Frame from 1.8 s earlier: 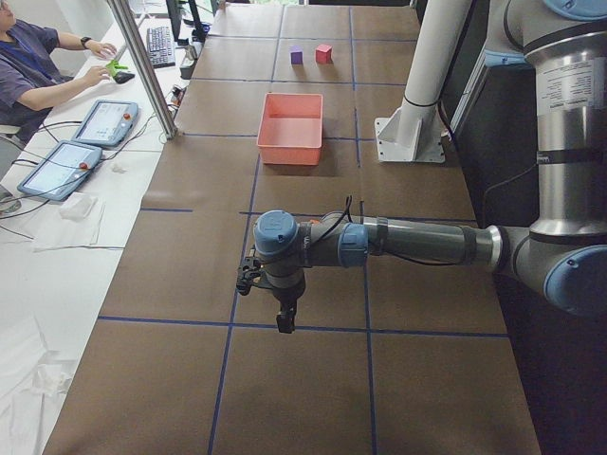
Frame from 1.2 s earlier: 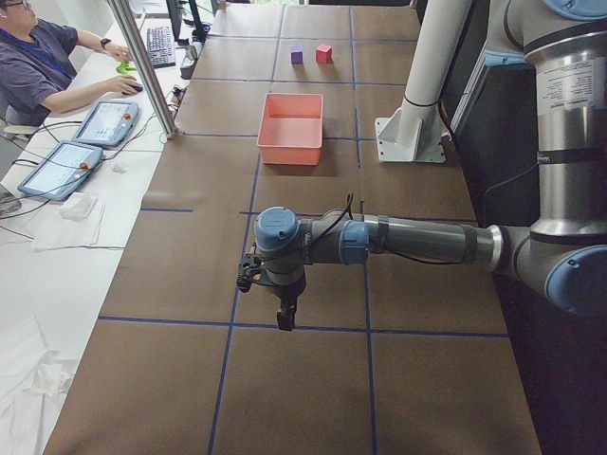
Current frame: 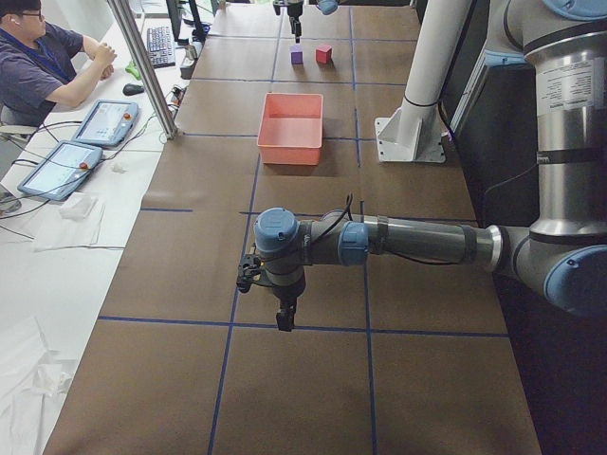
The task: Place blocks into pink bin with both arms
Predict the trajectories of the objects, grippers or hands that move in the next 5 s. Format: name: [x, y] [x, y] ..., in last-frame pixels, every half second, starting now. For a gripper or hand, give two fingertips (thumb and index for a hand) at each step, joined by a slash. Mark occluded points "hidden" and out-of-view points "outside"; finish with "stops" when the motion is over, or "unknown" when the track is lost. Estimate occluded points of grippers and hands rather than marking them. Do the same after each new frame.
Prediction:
purple block: [297, 55] [297, 55] [297, 55] [295, 53] [291, 57] [290, 69] [296, 90] [301, 111] [303, 119] stops
hand on the left: [107, 45]/[116, 51] [106, 49]/[115, 54] [105, 52]/[114, 58] [105, 52]/[114, 58] [107, 54]/[116, 61] [108, 57]/[117, 64] [108, 56]/[117, 63] stops
robot's left gripper: [290, 327]/[298, 294] [290, 326]/[297, 294] [289, 325]/[297, 293] [289, 325]/[297, 292] [289, 325]/[297, 292] [288, 324]/[296, 292] [287, 323]/[295, 291] [275, 315]/[285, 284] [238, 302]/[253, 274] [245, 285]/[256, 259] [261, 274]/[269, 249]
robot's right gripper: [298, 44]/[295, 35] [297, 52]/[294, 43] [298, 60]/[294, 51] [296, 60]/[293, 54] [290, 60]/[289, 54] [287, 78]/[290, 72] [296, 99]/[300, 93] [298, 103]/[305, 93] [289, 84]/[294, 73] [283, 53]/[283, 42] [289, 31]/[284, 21]

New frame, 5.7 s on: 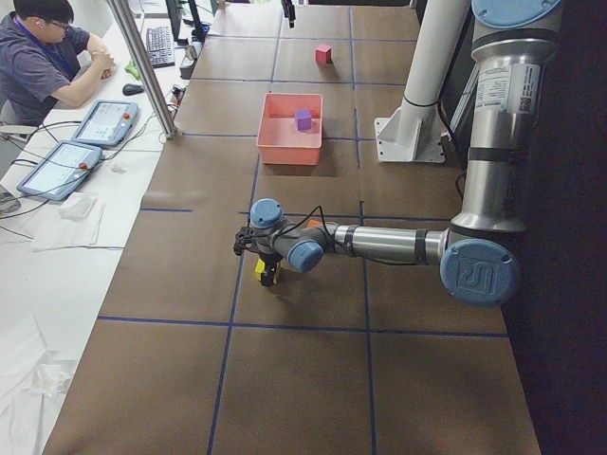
yellow block: [268, 269] [263, 248] [257, 226] [258, 164] [282, 146] [299, 135] stops
robot's left gripper: [272, 284]/[280, 260] [272, 276]/[277, 261] [263, 238]/[267, 224] [264, 176]/[266, 163] [292, 134]/[291, 123] [302, 130]/[302, 114] stops
robot's right gripper: [293, 29]/[288, 19] [294, 29]/[289, 19] [296, 28]/[291, 18] [303, 29]/[297, 20] [310, 30]/[304, 22] [316, 35]/[308, 29] [323, 38]/[313, 33] [332, 43]/[319, 38] [332, 51]/[319, 46] [333, 56]/[320, 52] [330, 60]/[322, 56]

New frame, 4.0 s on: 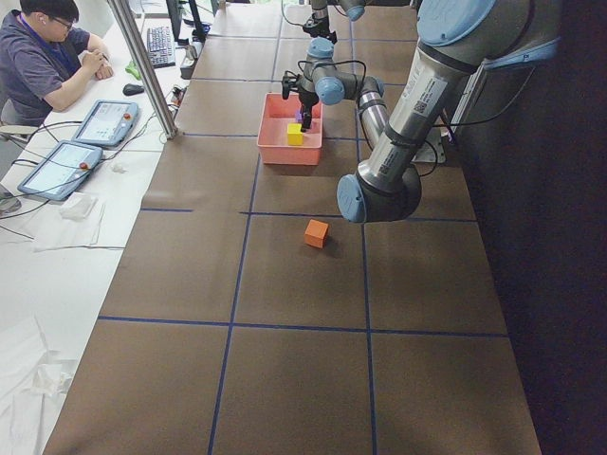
red block: hidden hidden hidden hidden hidden [295, 80] [290, 96] [282, 122] stops
robot's left gripper: [303, 132]/[303, 115] [303, 133]/[303, 116] [303, 133]/[304, 116] [301, 142]/[304, 126] [286, 154]/[295, 139] [271, 179]/[286, 163] [276, 205]/[292, 188] [286, 224]/[300, 205] [301, 235]/[313, 215] [314, 237]/[324, 217] [317, 245]/[326, 226]
robot's right gripper: [332, 51]/[319, 46] [333, 57]/[320, 52] [329, 61]/[322, 56] [322, 65]/[317, 60] [311, 67]/[309, 61] [299, 77]/[300, 70] [288, 101]/[290, 92] [286, 104]/[289, 93] [290, 99]/[293, 88] stops

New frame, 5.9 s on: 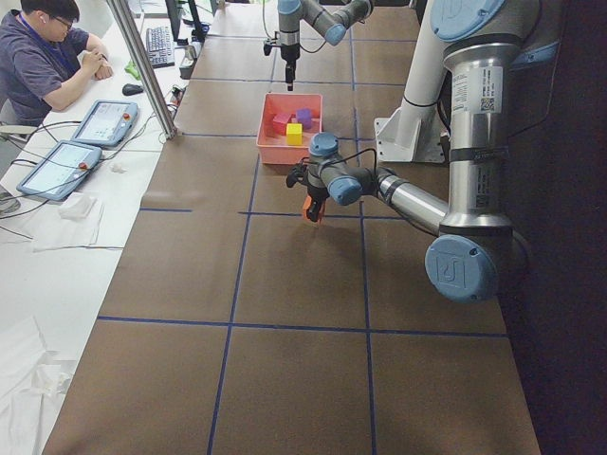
orange block: [314, 209] [306, 164] [299, 134] [296, 136] [298, 144] stops
robot's left gripper: [315, 221]/[321, 210] [306, 171]/[311, 161] [301, 134]/[304, 125] [297, 123]/[300, 109] [285, 142]/[293, 127] [253, 185]/[268, 169] [230, 262]/[245, 237] [265, 316]/[276, 284] [287, 333]/[295, 299] stops
robot's right gripper: [291, 91]/[293, 81] [291, 76]/[291, 66] [293, 57]/[289, 48] [299, 39]/[293, 30] [307, 22]/[299, 14] [319, 4]/outside [326, 0]/outside stops

